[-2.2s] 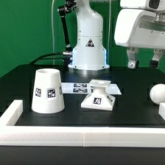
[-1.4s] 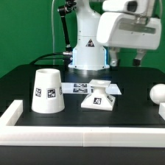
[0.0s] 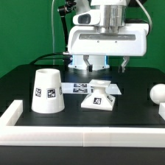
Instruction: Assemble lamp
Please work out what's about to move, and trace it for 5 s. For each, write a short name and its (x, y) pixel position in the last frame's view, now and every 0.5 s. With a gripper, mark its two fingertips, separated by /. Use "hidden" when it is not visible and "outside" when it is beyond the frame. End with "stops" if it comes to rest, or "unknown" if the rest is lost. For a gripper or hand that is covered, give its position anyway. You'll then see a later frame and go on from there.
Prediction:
white square lamp base: (99, 97) (99, 97) (99, 97) (100, 97) (102, 97) (110, 102) (125, 110) (143, 118) (153, 121) stops
gripper: (91, 72)/(118, 72) (84, 80)/(110, 80) (86, 84)/(111, 84) (91, 86)/(111, 86) (91, 86)/(111, 86) (98, 89)/(118, 88) (112, 98)/(134, 97) (130, 105)/(154, 104) (144, 108)/outside (140, 109)/outside (138, 90)/outside

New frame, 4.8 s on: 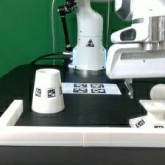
gripper: (137, 99)/outside (142, 85)/outside (144, 87)/outside (151, 88)/outside (149, 88)/outside (144, 88)/outside (142, 86)/outside (147, 85)/outside (151, 87)/outside (151, 92)/outside (150, 94)/outside

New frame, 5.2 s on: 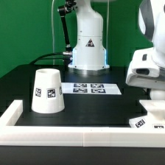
white lamp bulb: (160, 94) (158, 89) (155, 83) (153, 78) (156, 65) (161, 66) (163, 69) (160, 69) (152, 62) (155, 61) (159, 65)
gripper: (149, 94)/outside (149, 95)/outside (142, 82)/(164, 83) (142, 80)/outside (144, 65)/outside (153, 67)/outside (153, 66)/outside (152, 70)/outside (140, 55)/outside (143, 56)/outside (149, 56)/outside

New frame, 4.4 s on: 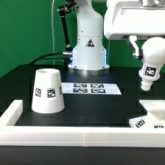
white lamp bulb: (154, 61) (158, 64) (163, 67) (163, 71) (162, 75) (162, 79) (161, 80) (159, 81) (158, 81) (157, 81) (156, 80)
gripper: (141, 57)/outside (150, 54)/outside (154, 61)/outside (153, 67)/outside (151, 74)/outside (151, 75)/outside (148, 75)/outside (146, 64)/outside (147, 63)/outside (138, 66)/outside (139, 69)/outside

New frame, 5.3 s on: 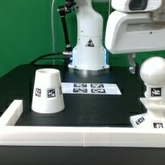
white square lamp base: (153, 118) (153, 118) (153, 118) (153, 118) (154, 119) (154, 119) (155, 121) stops
white lamp bulb: (156, 80) (156, 80) (156, 80) (156, 80) (156, 81) (155, 80) (157, 81) (160, 80) (161, 80) (162, 81) (163, 82)
gripper: (138, 72)/outside (136, 73)/outside (139, 74)/outside (142, 74)/outside (140, 72)/outside (142, 69)/outside (149, 69)/outside (158, 68)/outside (151, 69)/outside (148, 71)/outside (150, 73)/outside

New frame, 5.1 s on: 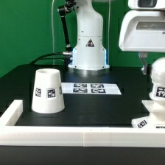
white lamp bulb: (163, 82) (163, 82) (162, 82) (162, 81) (162, 81) (160, 82) (161, 82) (160, 82) stops
gripper: (151, 73)/outside (149, 75)/outside (153, 75)/outside (151, 74)/outside (147, 72)/outside (147, 71)/outside (151, 71)/outside (158, 70)/outside (154, 70)/outside (148, 72)/outside (145, 74)/outside

